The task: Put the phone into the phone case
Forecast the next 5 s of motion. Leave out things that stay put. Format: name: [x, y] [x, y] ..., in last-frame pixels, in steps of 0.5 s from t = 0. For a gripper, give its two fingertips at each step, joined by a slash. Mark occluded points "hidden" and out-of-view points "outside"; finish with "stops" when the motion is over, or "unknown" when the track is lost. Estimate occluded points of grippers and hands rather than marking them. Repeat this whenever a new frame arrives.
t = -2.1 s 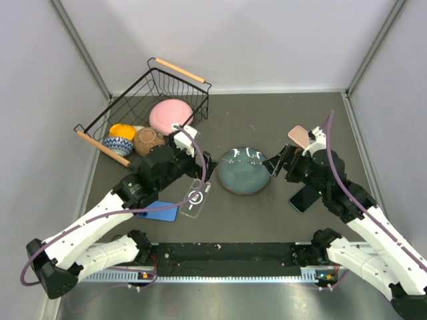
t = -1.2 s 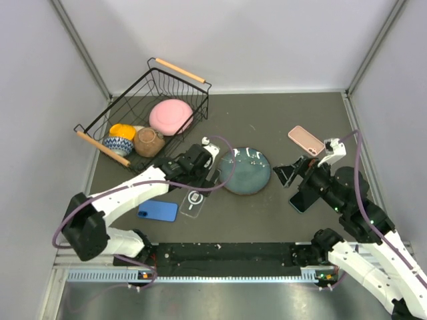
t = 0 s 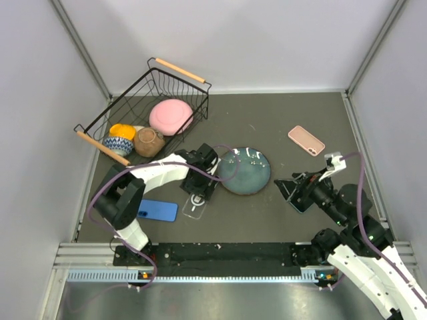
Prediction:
clear phone case: [198, 200] [213, 199] [221, 194] [222, 190] [222, 187] hidden hidden [209, 215] stops
robot's left gripper: [192, 194]/[206, 201] [207, 196]/[221, 197] [217, 191]/[227, 191] [216, 189]/[226, 188] [186, 182]/[204, 175] [147, 189]/[162, 172] [141, 202]/[152, 181] [149, 216]/[156, 196] [154, 221]/[159, 201] stops
robot's right gripper: [274, 179]/[292, 174] [249, 196]/[257, 196] [230, 207]/[234, 204] [224, 202]/[224, 202] [225, 197]/[225, 197] [220, 212]/[220, 212] [213, 222]/[214, 222] [217, 229]/[223, 222] [214, 226]/[231, 210] [216, 222]/[234, 207] [217, 223]/[235, 208]

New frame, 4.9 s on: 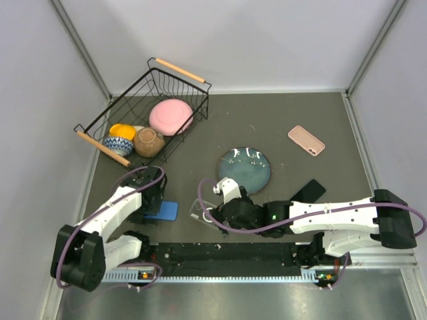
blue phone: [157, 211] [157, 212] [160, 215] [167, 213] [170, 211] [172, 211] [180, 206] [198, 192] [210, 203] [210, 207] [208, 215]
robot's left gripper: [155, 221]/[159, 200] [155, 222]/[159, 205] [156, 223]/[161, 207] [162, 221]/[171, 205] [168, 218]/[178, 204] [171, 219]/[181, 205] [172, 211]/[185, 196] [169, 205]/[182, 192] [174, 204]/[187, 190] [180, 205]/[192, 193] [186, 210]/[198, 199]
robot's right gripper: [217, 223]/[235, 208] [217, 223]/[235, 208] [213, 223]/[231, 208] [204, 220]/[219, 209] [186, 223]/[197, 215] [189, 220]/[190, 219] [195, 212]/[195, 212] [218, 199]/[218, 199] [226, 207]/[226, 207] [225, 214]/[225, 214] [222, 224]/[224, 218]

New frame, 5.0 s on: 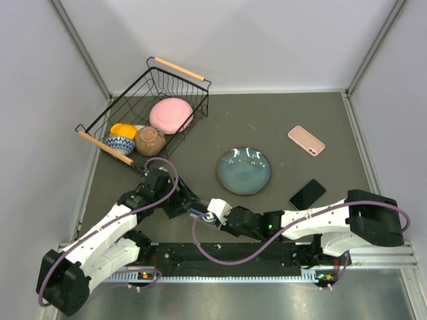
robot's left gripper: [186, 210]/[198, 199] [185, 211]/[196, 201] [176, 213]/[190, 202] [173, 214]/[186, 203] [171, 214]/[185, 203] [176, 210]/[189, 201] [181, 210]/[193, 203] [188, 211]/[196, 206] [196, 213]/[199, 212] stops
robot's right gripper: [222, 224]/[224, 218] [221, 230]/[226, 219] [211, 227]/[222, 206] [205, 224]/[214, 202] [206, 223]/[214, 205] [203, 217]/[217, 208] [209, 220]/[226, 212] [213, 218]/[227, 209] [205, 217]/[219, 211] [211, 216]/[223, 213] [217, 216]/[223, 214]

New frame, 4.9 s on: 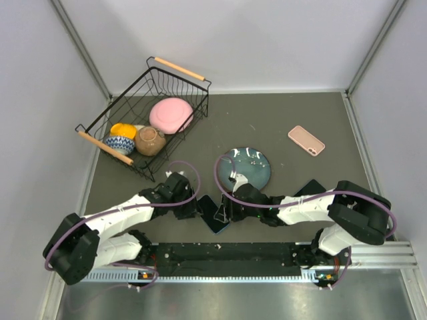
robot's left gripper: [194, 215]/[202, 213] [200, 215]/[201, 215] [197, 217]/[205, 214] [201, 216]/[206, 214] [203, 220]/[207, 219] [206, 220]/[208, 219] [203, 217]/[207, 216] [201, 217]/[201, 217] [205, 222]/[205, 222] [212, 230]/[212, 230] [215, 230]/[215, 230]
robot's right gripper: [215, 216]/[223, 214] [218, 214]/[222, 214] [213, 215]/[226, 213] [211, 219]/[222, 216] [217, 217]/[223, 217] [217, 216]/[223, 217] [224, 212]/[225, 212] [226, 210]/[226, 210] stops

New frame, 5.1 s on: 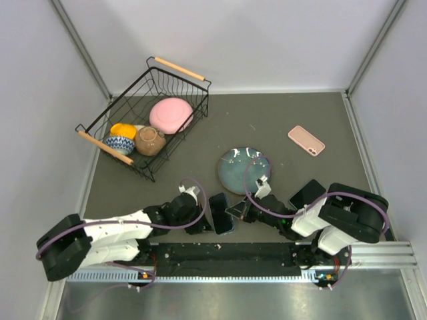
robot's left gripper: [212, 229]/[213, 229] [207, 216]/[211, 215] [208, 216]/[211, 216] [211, 215]/[213, 215] [209, 215]/[214, 214] [208, 216]/[214, 214] [211, 216]/[214, 215] [217, 220]/[218, 219] stops
robot's right gripper: [227, 210]/[227, 210] [227, 210]/[227, 210] [227, 211]/[228, 211] [228, 210]/[238, 211] [222, 212]/[235, 212] [218, 213]/[231, 212] [218, 212]/[229, 212] [219, 216]/[224, 218] [219, 219]/[225, 221] [223, 220]/[228, 221] [224, 219]/[227, 220]

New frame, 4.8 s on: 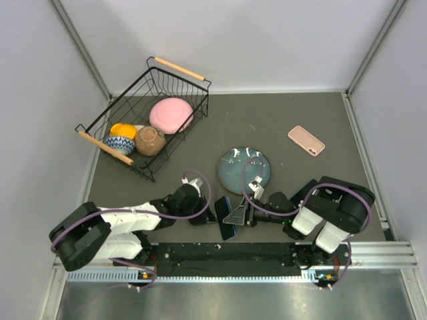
clear phone case: [225, 219] [225, 217] [225, 215] [224, 212] [223, 210] [222, 216] [222, 221] [222, 224] [221, 217] [220, 210] [219, 207]
blue phone: [225, 219] [225, 217] [225, 215] [224, 212] [222, 210] [222, 216] [222, 221] [222, 224] [221, 217] [220, 210] [219, 207]
robot's left gripper: [215, 221]/[216, 220] [214, 221]/[215, 220] [208, 220]/[217, 218] [208, 206]/[217, 207] [221, 208]/[223, 209] [221, 213]/[221, 213] [220, 220]/[220, 221] [220, 221]/[221, 222] [223, 219]/[223, 219] [218, 209]/[219, 209] [217, 206]/[218, 206]
robot's right gripper: [223, 219]/[227, 220] [227, 220]/[227, 220] [229, 217]/[229, 217] [233, 203]/[233, 203] [229, 214]/[229, 214] [228, 204]/[233, 195] [225, 206]/[230, 197] [224, 202]/[225, 199] [226, 202]/[229, 197] [229, 220]/[233, 211] [228, 221]/[229, 214]

